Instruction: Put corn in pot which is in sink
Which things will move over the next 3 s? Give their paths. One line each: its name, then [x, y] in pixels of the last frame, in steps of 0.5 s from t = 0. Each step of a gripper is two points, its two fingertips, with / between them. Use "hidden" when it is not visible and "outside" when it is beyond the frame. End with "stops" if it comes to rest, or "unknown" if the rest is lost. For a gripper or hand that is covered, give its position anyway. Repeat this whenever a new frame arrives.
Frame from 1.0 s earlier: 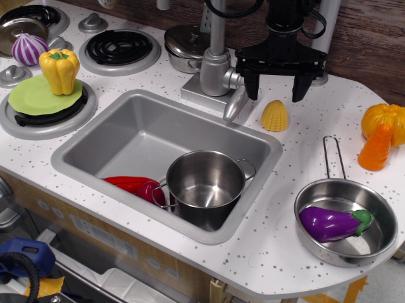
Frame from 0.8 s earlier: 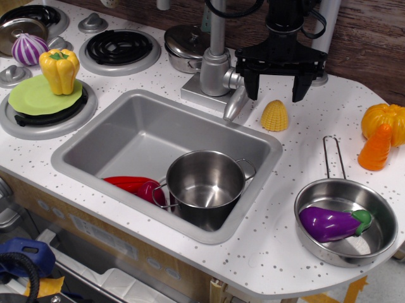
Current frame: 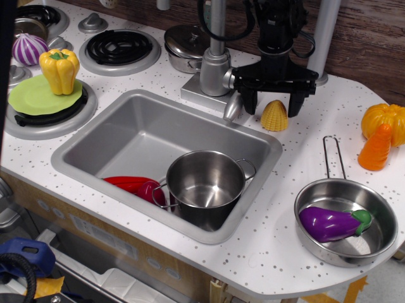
yellow toy corn: [275, 117] [274, 116] [274, 115] [261, 109] [249, 107] [224, 124] [213, 129]
black robot gripper: [251, 114]/[292, 116] [256, 115]/[291, 116] [260, 115]/[289, 114] [247, 106]/[278, 109] [234, 105]/[266, 107] [208, 123]/[242, 123] [195, 129]/[231, 128]

